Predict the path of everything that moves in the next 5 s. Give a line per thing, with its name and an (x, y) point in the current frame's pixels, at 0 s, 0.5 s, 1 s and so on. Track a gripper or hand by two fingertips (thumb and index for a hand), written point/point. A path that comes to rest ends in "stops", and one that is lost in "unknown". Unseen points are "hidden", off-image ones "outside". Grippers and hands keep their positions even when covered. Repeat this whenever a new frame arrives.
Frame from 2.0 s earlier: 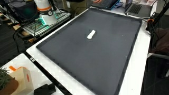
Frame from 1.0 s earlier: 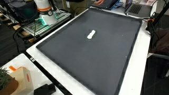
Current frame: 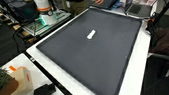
teal scoop with black mount: hidden (98, 1) (96, 3) (84, 6) hidden hidden hidden hidden (101, 4) (94, 9) (89, 12)
gripper: outside outside outside outside outside outside outside outside outside (91, 2)/(94, 0) (90, 4)/(90, 4)

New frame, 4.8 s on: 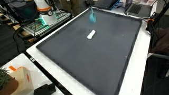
teal scoop with black mount: (91, 12) (87, 13) (86, 15) (87, 17) (89, 18) (91, 20) (93, 22) (93, 22) (94, 19) (110, 23) (117, 27)
gripper: (89, 4)/(91, 4) (87, 5)/(87, 5) (85, 9)/(84, 9) (89, 10)/(87, 9) (90, 12)/(88, 12) (92, 14)/(90, 14) (94, 18)/(92, 18) (95, 19)/(93, 18) (92, 9)/(91, 9) outside outside

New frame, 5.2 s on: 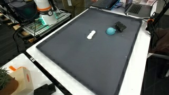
human hand: (91, 1)/(94, 2) (114, 23)/(118, 29) outside outside outside outside outside outside outside outside outside
gripper: outside outside outside outside outside (90, 0)/outside (80, 11)/(88, 10) (78, 15)/(87, 14) (81, 20)/(89, 17) (78, 19)/(86, 16) (76, 18)/(83, 15)

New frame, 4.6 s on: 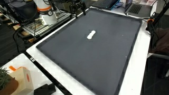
gripper: (78, 19)/(85, 16) (76, 18)/(84, 15) (77, 22)/(83, 19) (79, 22)/(85, 19) (82, 19)/(90, 16) (83, 21)/(91, 18) (84, 21)/(92, 18) (86, 22)/(94, 19) (84, 28)/(92, 25) (83, 30)/(92, 27) (83, 30)/(91, 27)

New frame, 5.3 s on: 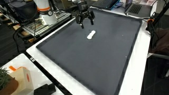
gripper: (84, 29)/(93, 25) (85, 26)/(94, 22) (85, 28)/(93, 24) (87, 29)/(95, 25) (89, 25)/(99, 20) (90, 25)/(99, 20) (90, 24)/(99, 19) (88, 24)/(98, 19) (89, 24)/(99, 19) (91, 29)/(100, 24) (90, 32)/(98, 27)

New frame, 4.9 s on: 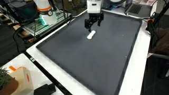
gripper: (90, 32)/(98, 27) (90, 32)/(98, 27) (89, 34)/(98, 29) (88, 36)/(96, 31) (86, 30)/(95, 24) (83, 17)/(91, 12) (82, 15)/(89, 9) (79, 10)/(87, 6) (83, 11)/(92, 5) (79, 9)/(87, 5) (76, 7)/(85, 4)

